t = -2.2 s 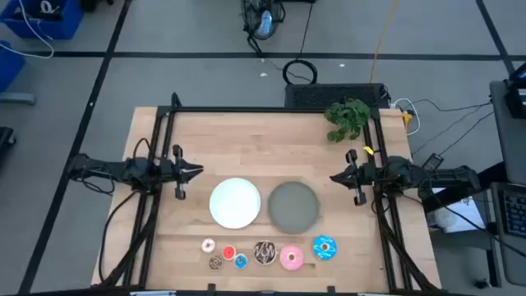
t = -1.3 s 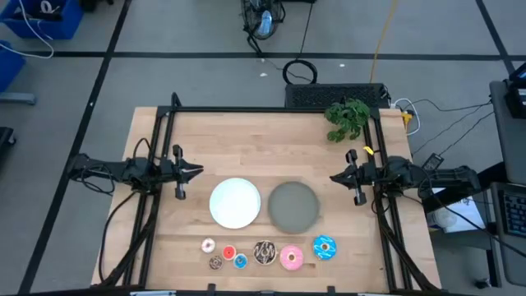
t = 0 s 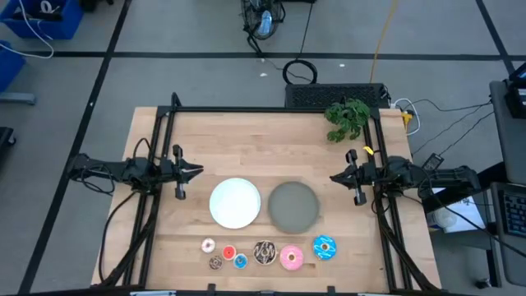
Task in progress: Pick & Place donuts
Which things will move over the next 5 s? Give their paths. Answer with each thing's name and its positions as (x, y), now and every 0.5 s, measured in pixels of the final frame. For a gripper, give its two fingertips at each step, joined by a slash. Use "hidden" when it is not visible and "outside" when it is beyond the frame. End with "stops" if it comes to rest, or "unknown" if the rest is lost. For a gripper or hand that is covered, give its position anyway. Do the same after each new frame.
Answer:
robot's left gripper: (204, 167)/(205, 170) (204, 167)/(205, 170) (204, 167)/(205, 170) (204, 167)/(205, 170) (204, 167)/(205, 170) (203, 165)/(203, 168) (201, 159)/(201, 161) (201, 154)/(202, 156) stops
robot's right gripper: (328, 181)/(328, 181) (328, 181)/(328, 181) (328, 181)/(328, 181) (328, 181)/(328, 181) (328, 181)/(328, 181) (328, 181)/(328, 181) (331, 178)/(331, 178) (329, 180)/(329, 180) (327, 174)/(327, 174) (330, 185)/(330, 185) (329, 218)/(329, 217)

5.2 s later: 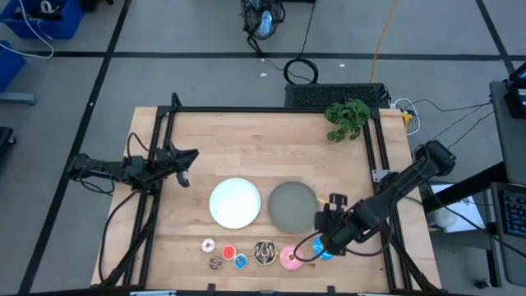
large blue donut: (325, 247) (325, 247) (325, 247) (325, 247) (324, 247) (316, 248) (298, 193) stops
robot's right gripper: (326, 226)/(327, 223) (322, 237)/(323, 224) (325, 239)/(326, 224) (326, 246)/(326, 231) (323, 243)/(323, 236) (317, 243)/(317, 242) (299, 189)/(299, 188) (297, 192)/(297, 191) (301, 193)/(301, 192) (296, 199)/(297, 189) (299, 200)/(301, 187)

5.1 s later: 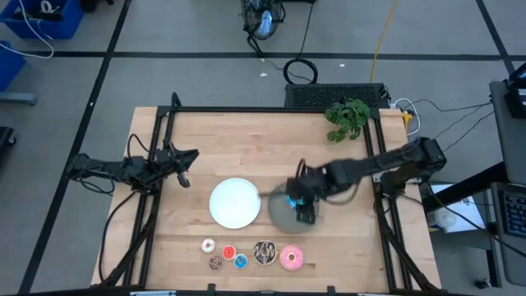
large pink donut: (291, 257) (291, 257) (291, 257) (291, 257) (291, 257) (291, 257) (291, 257) (291, 257) (293, 258) (296, 248) (295, 226)
robot's right gripper: (296, 208)/(298, 195) (297, 226)/(297, 225) (285, 234)/(285, 231) (283, 247)/(283, 247) (286, 252)/(286, 252) (288, 259)/(285, 246) (288, 258)/(283, 242) (290, 259)/(286, 244) (290, 257)/(286, 246) (290, 253)/(290, 251) (294, 215)/(294, 214)

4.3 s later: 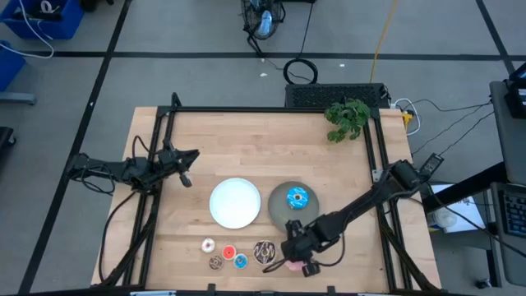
large pink donut: (296, 259) (295, 233) (296, 215) (293, 215) (290, 214) (287, 213) stops
robot's right gripper: (292, 256)/(292, 255) (292, 229)/(292, 228) (294, 211)/(294, 211) (280, 206)/(280, 205) (280, 213)/(280, 212) (287, 215)/(286, 207) (285, 215)/(285, 201) (294, 206)/(294, 197) (299, 217)/(299, 216) (276, 227)/(276, 227) (273, 203)/(273, 203)

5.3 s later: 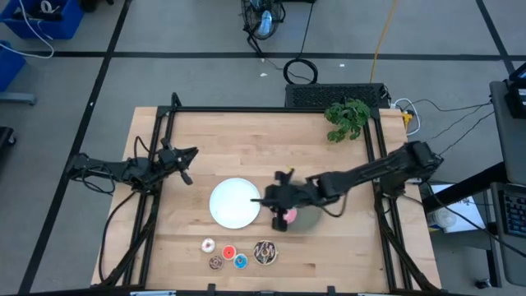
large chocolate donut: (265, 252) (265, 252) (265, 252) (265, 252) (265, 252) (265, 252) (265, 253) (266, 252) (275, 245) (291, 223) (305, 214)
robot's right gripper: (260, 204)/(260, 204) (251, 227)/(251, 227) (256, 239)/(255, 236) (264, 249)/(258, 236) (263, 250)/(259, 238) (261, 252)/(257, 240) (265, 254)/(260, 242) (265, 256)/(262, 249) (268, 244)/(267, 242) (291, 212)/(291, 211) (303, 211)/(303, 210)

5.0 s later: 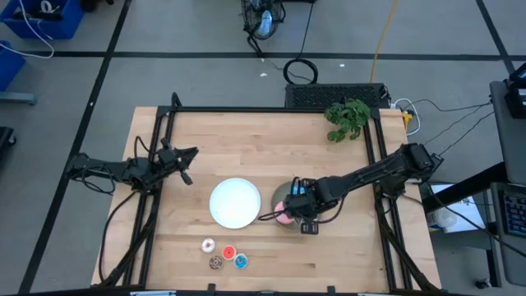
robot's left gripper: (198, 147)/(199, 149) (198, 147)/(199, 149) (198, 147)/(199, 149) (198, 147)/(199, 149) (198, 147)/(199, 149) (198, 148)/(199, 150) (197, 146)/(198, 147) (193, 141)/(195, 143) (197, 146)/(199, 148) (200, 151)/(200, 153) (212, 157)/(213, 160)
robot's right gripper: (303, 211)/(303, 210) (311, 210)/(311, 210) (310, 213)/(311, 205) (307, 208)/(308, 197) (304, 200)/(306, 189) (307, 184)/(307, 184) (313, 177)/(313, 177) (314, 175)/(314, 175) (321, 182)/(321, 182) stops

